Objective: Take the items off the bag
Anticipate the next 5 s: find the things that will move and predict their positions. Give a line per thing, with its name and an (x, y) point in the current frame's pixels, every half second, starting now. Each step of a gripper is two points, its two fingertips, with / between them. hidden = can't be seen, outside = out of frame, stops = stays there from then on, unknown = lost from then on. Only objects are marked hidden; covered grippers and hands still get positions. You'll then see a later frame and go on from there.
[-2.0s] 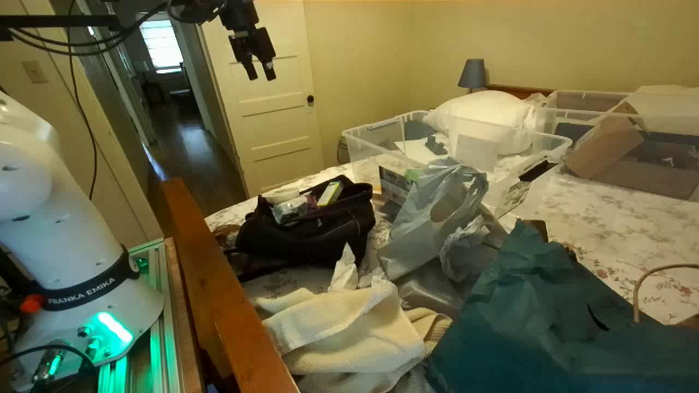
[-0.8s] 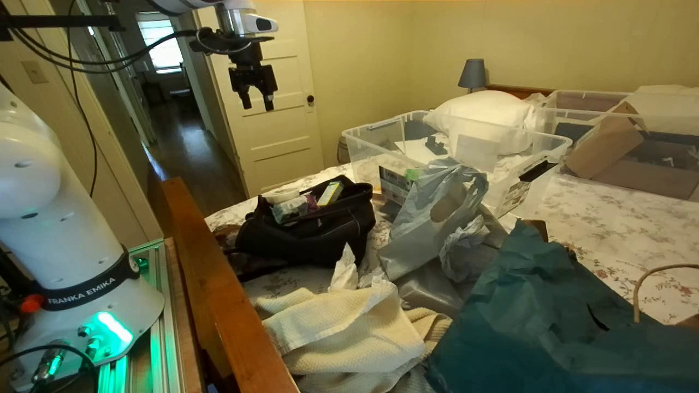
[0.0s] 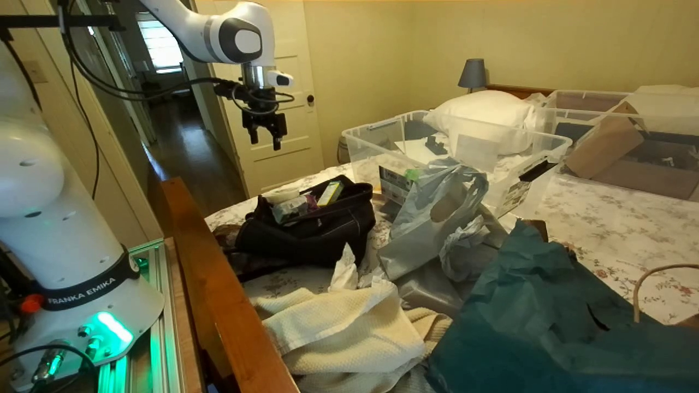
gripper: (277, 149)/(256, 143) (277, 166)/(257, 157) (278, 166)/(258, 157) (284, 175)/(265, 165) (286, 188)/(268, 177) (288, 192)/(271, 182) (292, 188)/(277, 178) (294, 188)/(281, 178) (294, 194)/(281, 184) (295, 201)/(283, 192) (295, 198)/(287, 193)

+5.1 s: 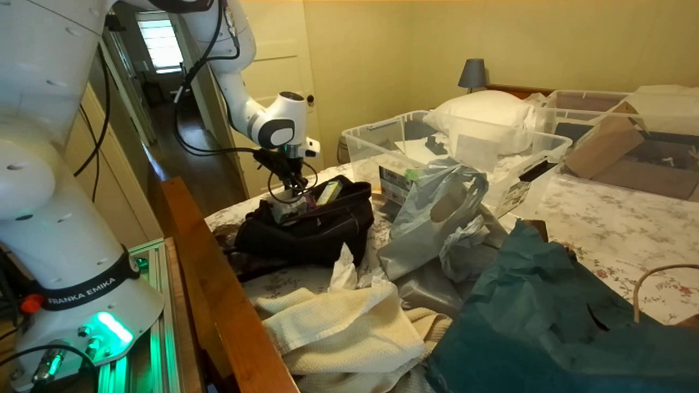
gripper: (295, 198)/(288, 192) (296, 194)/(290, 189) (296, 192)/(290, 187) (293, 184)/(288, 178) (294, 184)/(287, 176) (291, 188)/(275, 174) (292, 186)/(276, 172) (291, 192)/(275, 178) (293, 197)/(277, 183) (293, 198)/(279, 184) (291, 198)/(281, 188)

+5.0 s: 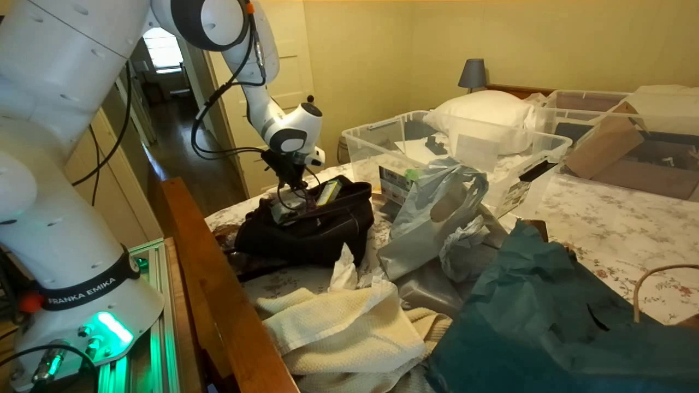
gripper: (291, 198)/(281, 188) (289, 196)/(284, 190) (292, 192)/(287, 187) (295, 185)/(290, 179) (297, 176)/(292, 171) (298, 182)/(292, 174) (290, 177)/(277, 163) (281, 180)/(271, 167) (281, 191)/(273, 180) (284, 202)/(280, 193) (285, 205)/(283, 201)

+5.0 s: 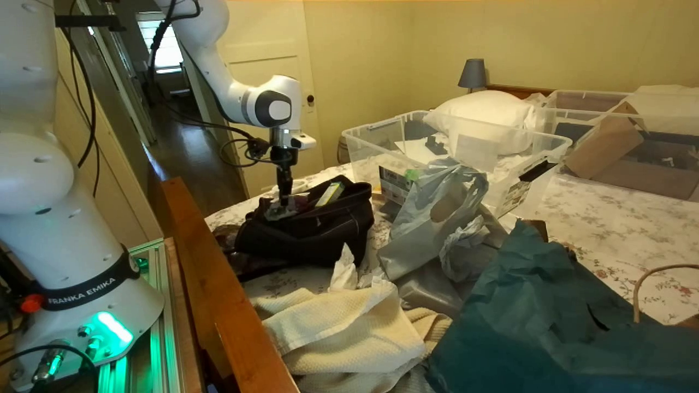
crumpled blue and purple packet: (287, 206) (285, 203) (292, 184) (302, 173) (312, 161) (349, 129) (366, 113) (380, 110) (395, 155) (397, 165) (396, 167)
gripper: (285, 205)/(283, 201) (283, 199)/(283, 199) (288, 180)/(288, 180) (296, 163)/(296, 163) (306, 158)/(305, 158) (347, 122)/(347, 122) (363, 108)/(362, 108) (374, 108)/(374, 107) (391, 112)/(389, 111) (395, 111)/(391, 106) (387, 109)/(380, 102)

